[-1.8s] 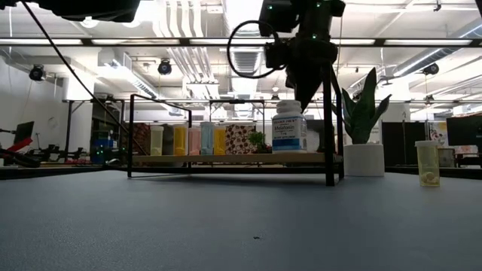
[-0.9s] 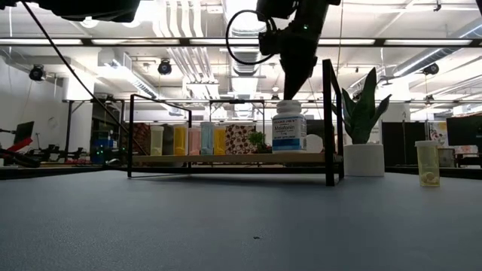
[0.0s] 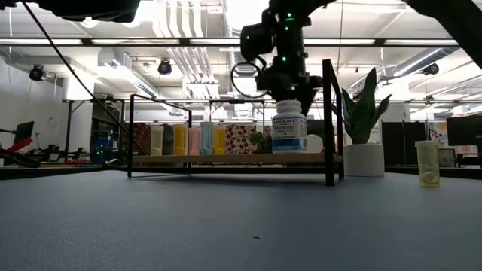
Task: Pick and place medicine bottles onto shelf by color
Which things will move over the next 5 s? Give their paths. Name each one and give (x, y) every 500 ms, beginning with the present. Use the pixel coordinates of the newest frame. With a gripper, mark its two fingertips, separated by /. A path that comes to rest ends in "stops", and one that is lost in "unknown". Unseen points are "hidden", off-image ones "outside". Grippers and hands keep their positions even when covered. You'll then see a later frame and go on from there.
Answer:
white melatonin bottle with blue label: (307, 145) (307, 145) (307, 145) (307, 145) (299, 131) (284, 107) (275, 34) hidden hidden (252, 2) (252, 4)
robot's left gripper: (135, 4)/(135, 4) (135, 4)/(135, 4) (135, 4)/(135, 4) (135, 4)/(135, 4) (135, 4)/(135, 4) (135, 3)/(135, 3) outside outside outside outside (263, 9)/outside
robot's right gripper: (286, 123)/(300, 120) (288, 140)/(304, 137) (290, 144)/(306, 141) (286, 149)/(300, 147) (285, 147)/(297, 146) (268, 104)/(279, 106) (257, 28)/(263, 42) outside outside outside outside

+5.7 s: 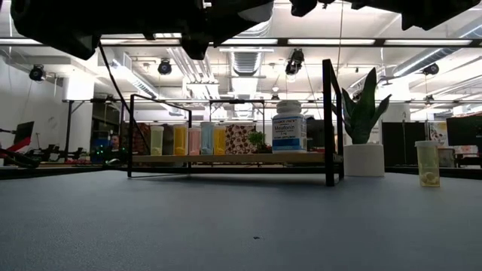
white melatonin bottle with blue label: (252, 6) (209, 35) (102, 89) (21, 139) (22, 146) (24, 155) (27, 165) (30, 176) (100, 134) (210, 24) (226, 8)
robot's left gripper: (264, 8)/outside (243, 54)/(247, 41) (52, 109)/(41, 96) outside outside outside outside (12, 179)/outside (80, 147)/(63, 150) (204, 34)/(203, 29) (218, 25)/(218, 19)
robot's right gripper: outside outside outside/(297, 5) (313, 9)/(291, 33) (313, 11)/(290, 35) (315, 16)/(292, 39) (318, 21)/(294, 44) (318, 21)/(295, 44) (324, 9)/(298, 34) outside/(270, 2) outside

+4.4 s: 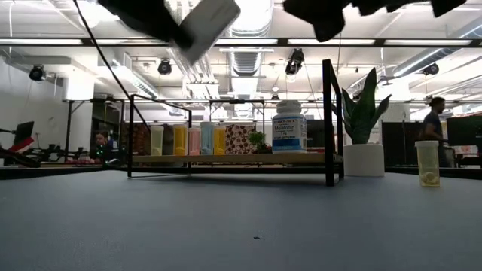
white melatonin bottle with blue label: (206, 29) (225, 9) (229, 7) (231, 6) hidden hidden hidden hidden hidden hidden hidden
robot's left gripper: (187, 52)/(186, 49) (217, 25)/(216, 19) (224, 17)/(225, 9) (223, 15)/(222, 2) outside outside outside outside outside outside outside
robot's right gripper: outside/(282, 6) outside outside outside outside outside outside outside outside outside outside

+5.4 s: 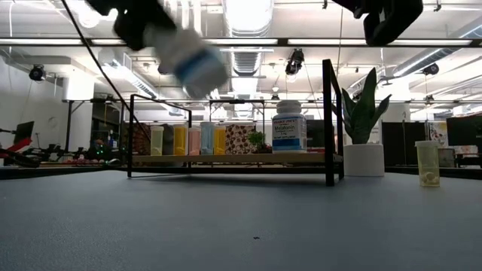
white melatonin bottle with blue label: (189, 60) (154, 142) (164, 146) (174, 151) (178, 153) (179, 153) (181, 153) stops
robot's left gripper: (184, 43)/(177, 27) (162, 117)/(156, 117) (167, 119)/(156, 119) (175, 75)/(160, 74) (180, 87)/(173, 92) (171, 105)/(170, 106) (170, 107)/(169, 107) (173, 111)/(172, 111) (171, 123)/(170, 124) (167, 104)/(165, 104) (197, 76)/(196, 76)
robot's right gripper: outside outside outside outside (231, 18)/(231, 20) (178, 66)/(178, 66) (185, 96)/(185, 96) (181, 119)/(181, 119) (187, 128)/(187, 128) (192, 93)/(192, 93) (237, 57)/(237, 57)

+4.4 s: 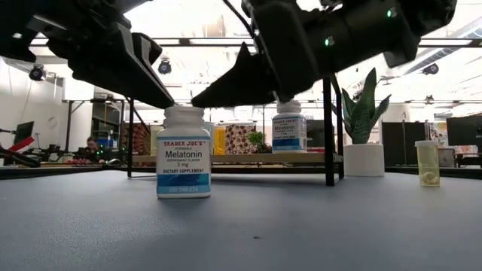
robot's left gripper: (167, 109)/(165, 109) (199, 57)/(198, 57) (200, 102)/(199, 102) (195, 96)/(194, 96) (206, 43)/(205, 41) (200, 105)/(196, 94) (195, 116)/(191, 107) (202, 101)/(195, 92) (196, 120)/(190, 116) (196, 121)/(191, 118) (193, 124)/(188, 122)
robot's right gripper: (191, 105)/(191, 105) (224, 59)/(224, 59) (266, 86)/(266, 86) (272, 87)/(272, 87) (281, 91)/(281, 91) (294, 102)/(294, 102) (297, 107)/(297, 107) stops

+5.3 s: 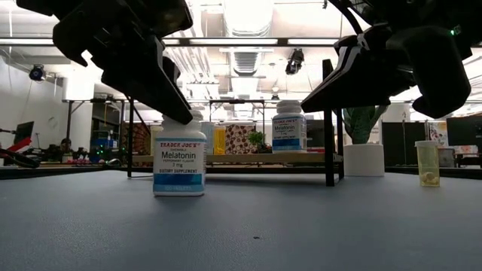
white melatonin bottle with blue label: (180, 154) (204, 87) (232, 49) (258, 62) (270, 96) (280, 123) (281, 127) (279, 130) stops
robot's left gripper: (192, 122)/(187, 121) (209, 61)/(203, 52) (243, 24)/(236, 19) (263, 31)/(261, 28) (275, 73)/(274, 71) (282, 102)/(281, 100) (284, 105)/(283, 103) (283, 107)/(282, 104) (277, 68)/(274, 62) outside outside
robot's right gripper: (298, 110)/(298, 110) (306, 104)/(306, 104) (338, 68)/(338, 68) (355, 38)/(355, 38) (359, 36)/(359, 36) (363, 30)/(363, 30) (363, 31)/(363, 31) (363, 34)/(363, 34) (362, 35)/(362, 35) (346, 33)/(346, 33) (323, 16)/(323, 16)

